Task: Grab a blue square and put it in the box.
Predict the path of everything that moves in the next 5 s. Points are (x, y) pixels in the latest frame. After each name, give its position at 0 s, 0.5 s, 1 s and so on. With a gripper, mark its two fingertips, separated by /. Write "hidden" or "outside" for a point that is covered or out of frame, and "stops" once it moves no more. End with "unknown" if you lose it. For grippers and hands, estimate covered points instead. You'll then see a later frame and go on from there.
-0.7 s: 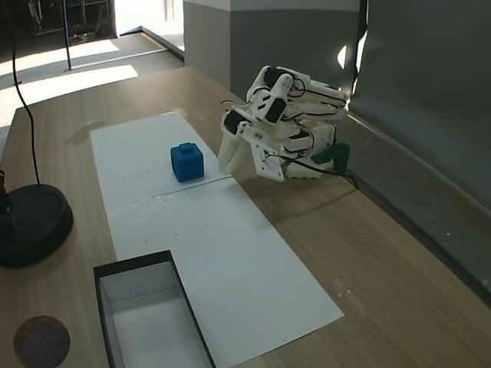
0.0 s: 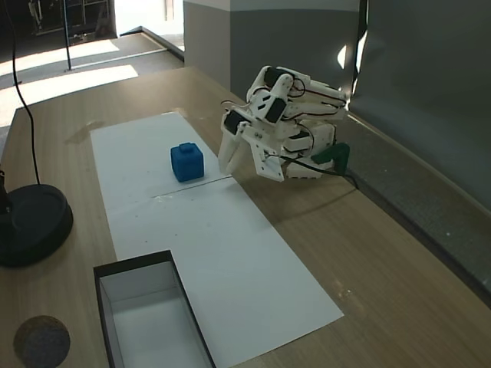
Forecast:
gripper: (224, 174)/(224, 174) (224, 174)/(224, 174) (224, 174)/(224, 174) (224, 174)/(224, 174) (214, 171)/(214, 171) (213, 168)/(208, 165) (193, 100)/(178, 77) (187, 115)/(161, 102) (189, 143)/(161, 142) (203, 149)/(174, 152) (199, 150)/(170, 153)

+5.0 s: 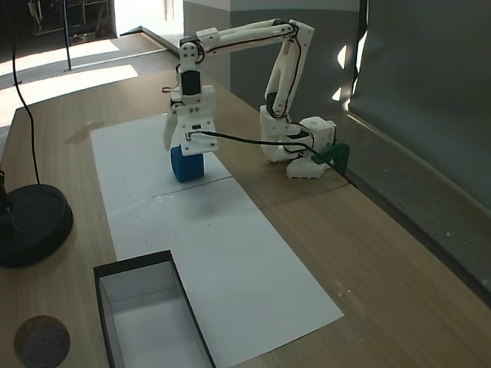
blue cube: (187, 162) (187, 162) (166, 154) (138, 151) (135, 195) (145, 234) (150, 301) (141, 309) (132, 301) stops
gripper: (199, 150)/(170, 153) (202, 157)/(167, 161) (192, 166)/(178, 166) (139, 145)/(124, 140) (122, 209)/(105, 206) (157, 240)/(142, 239) (162, 252)/(132, 257) (191, 211)/(190, 212) (197, 62)/(197, 62) (209, 89)/(208, 89) (199, 100)/(199, 100)

